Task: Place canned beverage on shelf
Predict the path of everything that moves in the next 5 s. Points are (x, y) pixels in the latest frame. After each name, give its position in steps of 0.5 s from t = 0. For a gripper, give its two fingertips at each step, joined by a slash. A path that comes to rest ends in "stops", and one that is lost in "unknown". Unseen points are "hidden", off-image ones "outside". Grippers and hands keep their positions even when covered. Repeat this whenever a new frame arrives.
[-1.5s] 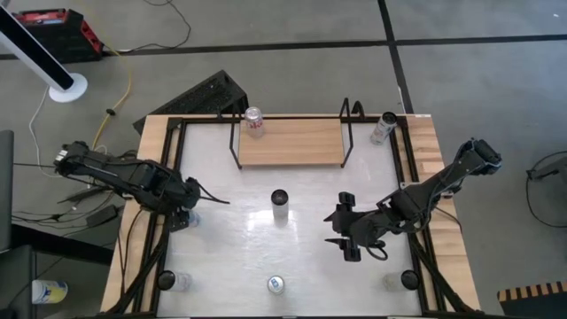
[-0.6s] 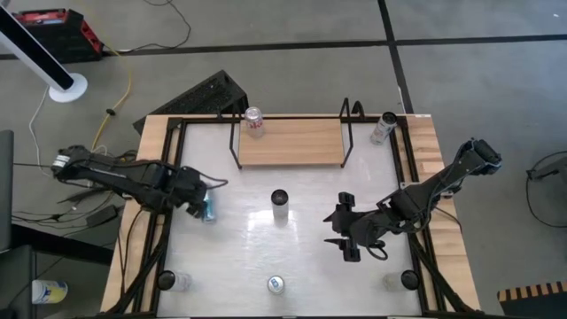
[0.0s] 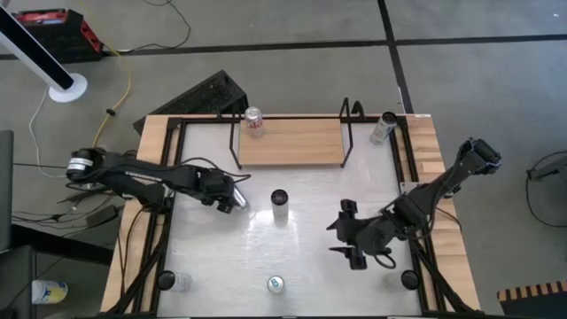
blue and silver slim can: (237, 196) (244, 192) (251, 189) (258, 185) (259, 184) hidden (247, 198) (260, 210) (258, 215) stops
robot's left gripper: (214, 197)/(227, 204) (220, 202)/(230, 212) (249, 192)/(243, 209) (258, 179)/(251, 195) (259, 180)/(251, 193) (245, 193)/(240, 203) (245, 195)/(242, 206) (261, 200)/(260, 214) (261, 205)/(261, 219) stops
robot's right gripper: (330, 250)/(327, 230) (330, 250)/(327, 231) (327, 246)/(326, 227) (327, 245)/(325, 226) (327, 246)/(326, 226) (327, 246)/(325, 226) (324, 247)/(322, 228) (288, 243)/(284, 222) (266, 234)/(263, 209) (258, 232)/(255, 207) (261, 228)/(257, 204)

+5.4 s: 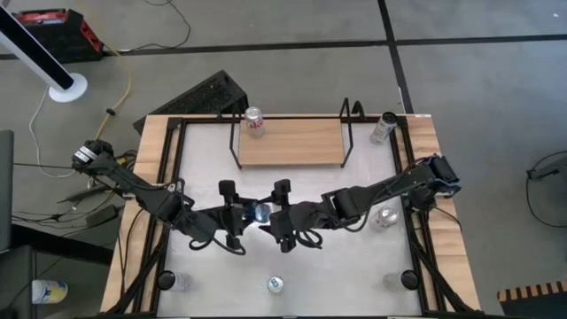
blue and silver slim can: (259, 213) (259, 207) (266, 186) (276, 157) (288, 125) (301, 133) (298, 134) (296, 137) stops
robot's left gripper: (259, 201)/(260, 215) (258, 196)/(261, 210) (255, 189)/(258, 210) (225, 168)/(233, 188) (227, 166)/(232, 184) (225, 158)/(230, 175) stops
robot's right gripper: (260, 227)/(257, 202) (256, 219)/(257, 197) (259, 212)/(260, 195) (279, 165)/(280, 148) (288, 129)/(286, 115) (301, 137)/(299, 126) (298, 138)/(295, 124) (295, 139)/(293, 125) (293, 136)/(291, 121) (303, 129)/(302, 115) (307, 146)/(307, 146)

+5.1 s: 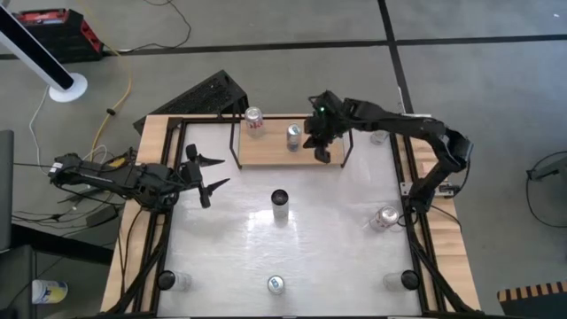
blue and silver slim can: (293, 137) (290, 133) (287, 128) (283, 123) (283, 123) (283, 121) stops
robot's left gripper: (225, 160)/(230, 177) (225, 160)/(230, 177) (225, 160)/(230, 177) (225, 161)/(230, 177) (225, 162)/(229, 178) (225, 162)/(229, 178) (225, 162)/(229, 178) (225, 162)/(229, 178) (228, 168)/(231, 185) (257, 194)/(254, 212) (272, 192)/(269, 217)
robot's right gripper: (303, 147)/(303, 147) (299, 148)/(299, 148) (296, 135)/(296, 135) (290, 126)/(290, 125) (286, 129)/(286, 129) (285, 122)/(286, 122) (286, 121)/(286, 121) (289, 117)/(289, 117) (296, 140)/(296, 140) (319, 183)/(319, 183) (328, 222)/(328, 222)

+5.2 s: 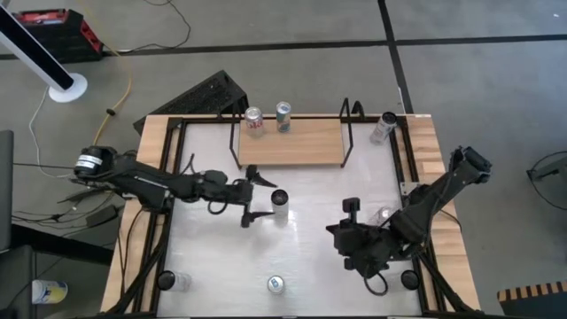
white can with black top: (280, 204) (280, 204) (282, 200) (292, 161) (304, 143) (309, 143) (309, 144) (309, 144) (309, 144) hidden hidden
robot's left gripper: (278, 187)/(276, 212) (291, 191)/(288, 214) (292, 194)/(290, 208) (309, 150)/(310, 165) (314, 125)/(317, 137) (319, 126)/(321, 138) (315, 115)/(321, 136) (260, 103)/(269, 127) (230, 152)/(235, 177) (223, 159)/(228, 182) (223, 159)/(229, 182)
robot's right gripper: (326, 227)/(326, 226) (325, 225)/(325, 225) (325, 225)/(325, 225) (331, 221)/(331, 221) (335, 211)/(335, 211) (336, 211)/(336, 211) (335, 210)/(335, 209) (314, 181)/(314, 180) (308, 152)/(308, 152) (304, 151)/(305, 151) (307, 143)/(307, 143)

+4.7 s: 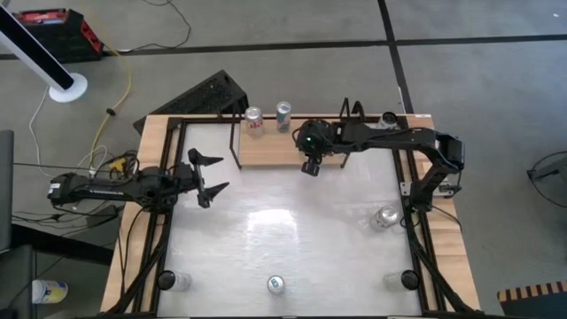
white can with black top: hidden hidden (308, 133) (309, 132) (309, 130) (309, 128) (308, 125) (308, 123) stops
robot's right gripper: (304, 149)/(304, 149) (307, 139)/(307, 139) (306, 136)/(306, 136) (316, 138)/(316, 138) (315, 137)/(315, 137) (312, 135)/(312, 135) (310, 130)/(310, 130) (310, 134)/(310, 133) (311, 139)/(311, 138) (308, 134)/(309, 133) (311, 130)/(311, 129)

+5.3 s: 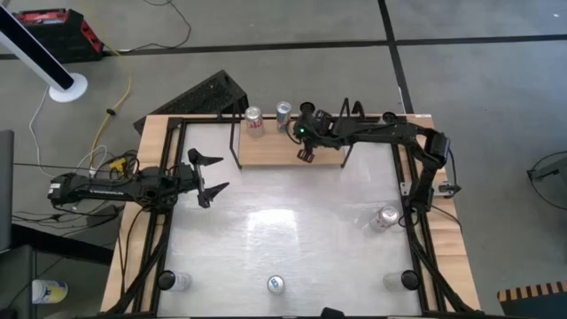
white can with black top: (383, 128) (383, 128) (383, 128) (383, 128) (383, 128) (383, 128) (383, 128) (383, 128) (383, 128) (379, 118) (373, 103)
robot's right gripper: (306, 135)/(306, 135) (306, 127)/(306, 127) (307, 133)/(307, 132) (353, 116)/(354, 115) (392, 117)/(398, 117) (385, 116)/(406, 116) (379, 114)/(402, 116) (375, 118)/(395, 123) (378, 117)/(397, 122) (375, 116)/(388, 118) (360, 86)/(375, 84)

